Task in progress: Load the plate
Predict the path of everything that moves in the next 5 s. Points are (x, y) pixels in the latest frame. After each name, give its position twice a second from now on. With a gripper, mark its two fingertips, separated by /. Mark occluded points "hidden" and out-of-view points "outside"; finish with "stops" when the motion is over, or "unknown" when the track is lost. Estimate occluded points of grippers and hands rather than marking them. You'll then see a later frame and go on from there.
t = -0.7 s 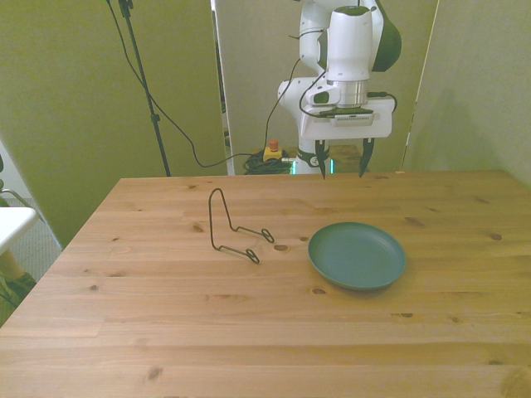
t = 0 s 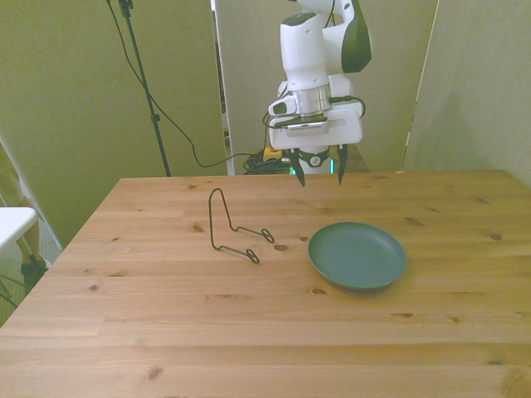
green plate: (357, 256) (357, 256) (357, 256) (357, 256) (357, 256) (361, 257) (366, 257) (355, 245) (321, 216) (279, 188) (243, 172)
robot gripper: (304, 187)/(340, 185) (300, 204)/(336, 205) (297, 221)/(334, 224) (303, 235)/(339, 239) (309, 243)/(346, 247) (314, 244)/(338, 247) (318, 246)/(331, 248) (310, 232)/(314, 233) (282, 195)/(285, 196) (246, 159)/(250, 160) (216, 136)/(219, 138)

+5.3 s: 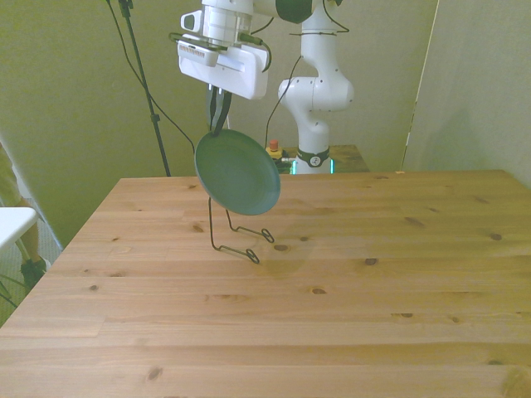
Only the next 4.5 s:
green plate: (237, 172) (226, 173) (232, 184) (236, 196) (236, 197) (235, 199) (231, 203) stops
robot gripper: (212, 133)/(215, 136) (208, 130)/(212, 132) (219, 137)/(223, 140) (223, 149)/(227, 153) (225, 150)/(228, 153) (225, 151)/(228, 154) (222, 156)/(225, 158) (219, 157)/(222, 159) (219, 160)/(223, 164) (217, 163)/(227, 172)

